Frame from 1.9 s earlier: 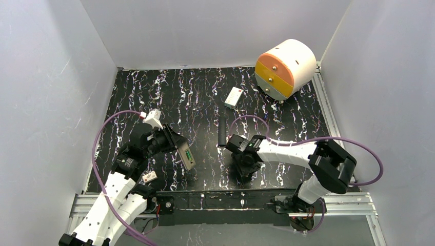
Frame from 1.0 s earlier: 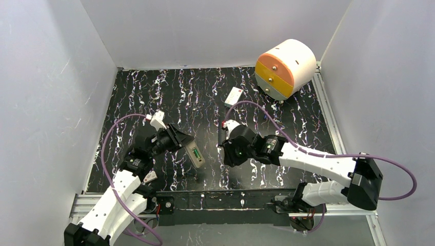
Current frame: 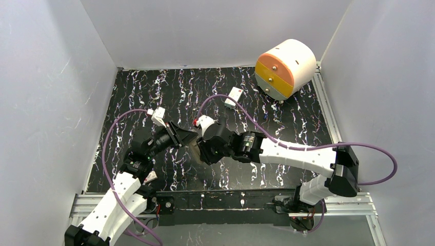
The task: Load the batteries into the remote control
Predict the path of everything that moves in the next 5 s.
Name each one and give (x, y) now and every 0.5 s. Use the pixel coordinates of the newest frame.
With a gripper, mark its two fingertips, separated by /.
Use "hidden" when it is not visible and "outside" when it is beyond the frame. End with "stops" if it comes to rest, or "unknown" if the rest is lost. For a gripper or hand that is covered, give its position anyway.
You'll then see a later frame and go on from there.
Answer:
white remote control: (196, 150) (197, 149) (199, 149) (200, 149) (204, 144) (206, 138) (208, 133) (207, 134) (206, 135) (207, 130) (210, 114)
robot's left gripper: (196, 134)/(197, 134) (196, 134)/(197, 133) (199, 136)/(200, 135) (200, 136)/(201, 134) (203, 131)/(203, 129) (207, 119)/(207, 117) (208, 118)/(208, 116) (208, 119)/(208, 117) (207, 119)/(207, 118) (202, 121)/(205, 114) (157, 139)/(174, 130)
robot's right gripper: (201, 157)/(206, 154) (200, 156)/(205, 153) (201, 159)/(208, 155) (198, 160)/(212, 152) (202, 149)/(220, 143) (207, 135)/(215, 139) (208, 134)/(210, 137) (208, 130)/(212, 135) (201, 132)/(203, 131) (199, 130)/(202, 130) (206, 112)/(211, 111)

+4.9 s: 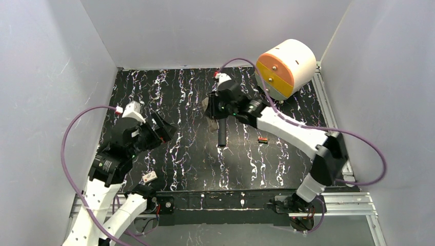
white remote control: (210, 114) hidden hidden (202, 125) stops
black remote control: (222, 131) (222, 131) (222, 131) (222, 131) (222, 131) (222, 131) (223, 132) (224, 135) (213, 143) (211, 144) (212, 132)
robot's left gripper: (160, 136)/(176, 127) (146, 148)/(164, 137) (137, 150)/(156, 138) (139, 146)/(158, 135) (146, 147)/(164, 136) (152, 145)/(169, 134) (163, 144)/(180, 135) (195, 137)/(205, 130) (204, 141)/(212, 133) (210, 140)/(211, 139) (215, 126)/(216, 126)
robot's right gripper: (206, 113)/(211, 112) (198, 117)/(202, 115) (201, 123)/(207, 118) (199, 122)/(214, 115) (216, 132)/(230, 130) (220, 137)/(229, 136) (221, 138)/(229, 136) (224, 144)/(231, 142) (213, 152)/(219, 149) (209, 151)/(215, 147) (210, 135)/(220, 134)

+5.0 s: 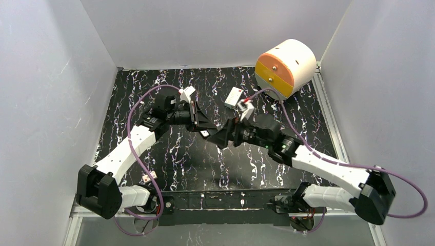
black remote control: (212, 133) (217, 120) (218, 119) (218, 117) (215, 114) (213, 113) (212, 115) (211, 116) (210, 117) (206, 119) (200, 125)
robot's left gripper: (215, 127)/(216, 127) (217, 112)/(217, 111) (215, 106)/(215, 106) (211, 104)/(211, 103) (206, 104)/(206, 103) (205, 104)/(205, 103) (206, 106)/(206, 105) (205, 107)/(205, 106) (205, 108)/(205, 107) (203, 110)/(204, 110) (197, 118)/(198, 117)
robot's right gripper: (209, 137)/(219, 135) (220, 117)/(221, 124) (222, 116)/(221, 117) (221, 113)/(220, 116) (224, 115)/(225, 122) (223, 119)/(224, 124) (220, 116)/(222, 123) (220, 119)/(221, 122) (220, 122)/(222, 125) (219, 124)/(220, 126) (227, 123)/(227, 124)

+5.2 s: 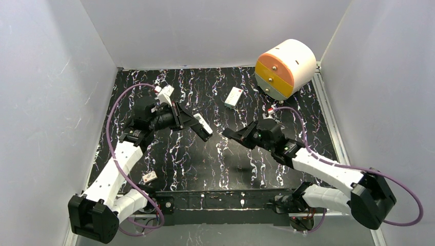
black remote control: (197, 128) (198, 134) (200, 137) (201, 139) (200, 139) (198, 125) (196, 126) (192, 130) (187, 135) stops
black battery cover: (228, 133) (234, 151) stops
robot's left gripper: (197, 121)/(198, 121) (199, 127)/(200, 127) (202, 126)/(203, 126) (203, 131)/(203, 132) (202, 132)/(202, 132) (198, 114)/(200, 114) (199, 113)/(199, 113) (187, 117)/(188, 117) (186, 123)/(186, 122) stops
robot's right gripper: (231, 134)/(232, 135) (236, 149)/(238, 151) (229, 139)/(240, 144) (211, 146)/(213, 139) (206, 147)/(206, 147) (203, 136)/(203, 136) (202, 139)/(202, 138) (224, 118)/(232, 117) (254, 135)/(261, 132) (258, 141)/(266, 138) (259, 136)/(265, 134)

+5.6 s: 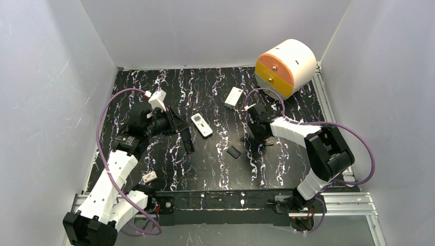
black remote control: (186, 137) (187, 137) (188, 137) (193, 133) (201, 126) (204, 124) (204, 123) (205, 122) (205, 120) stops
red battery: (264, 141) (262, 140) (261, 139) (251, 130) (226, 124) (208, 128) (208, 130) (208, 130) (209, 126) stops
robot's left gripper: (188, 124)/(188, 124) (188, 124)/(189, 124) (190, 124)/(190, 124) (196, 123)/(196, 123) (202, 111)/(202, 111) (203, 110)/(203, 109) (203, 110)/(203, 109) (204, 109)/(204, 109) (204, 106)/(204, 106) (205, 101)/(205, 100) (205, 102)/(205, 102)
robot's right gripper: (259, 139)/(265, 136) (260, 135)/(262, 134) (258, 135)/(261, 134) (253, 132)/(255, 132) (217, 115)/(219, 114) (203, 122)/(205, 121) (205, 124)/(206, 123) stops

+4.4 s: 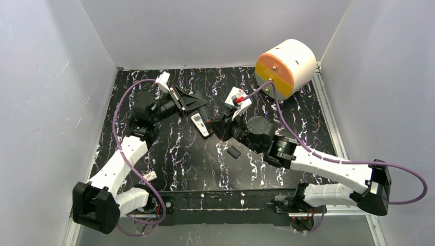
robot's right gripper: (208, 124)/(209, 123) (207, 125)/(208, 124) (207, 128)/(209, 127) (203, 125)/(205, 124) (205, 125)/(209, 123) (207, 130)/(212, 127) (204, 129)/(213, 124) (203, 127)/(215, 121) (204, 124)/(216, 118) stops

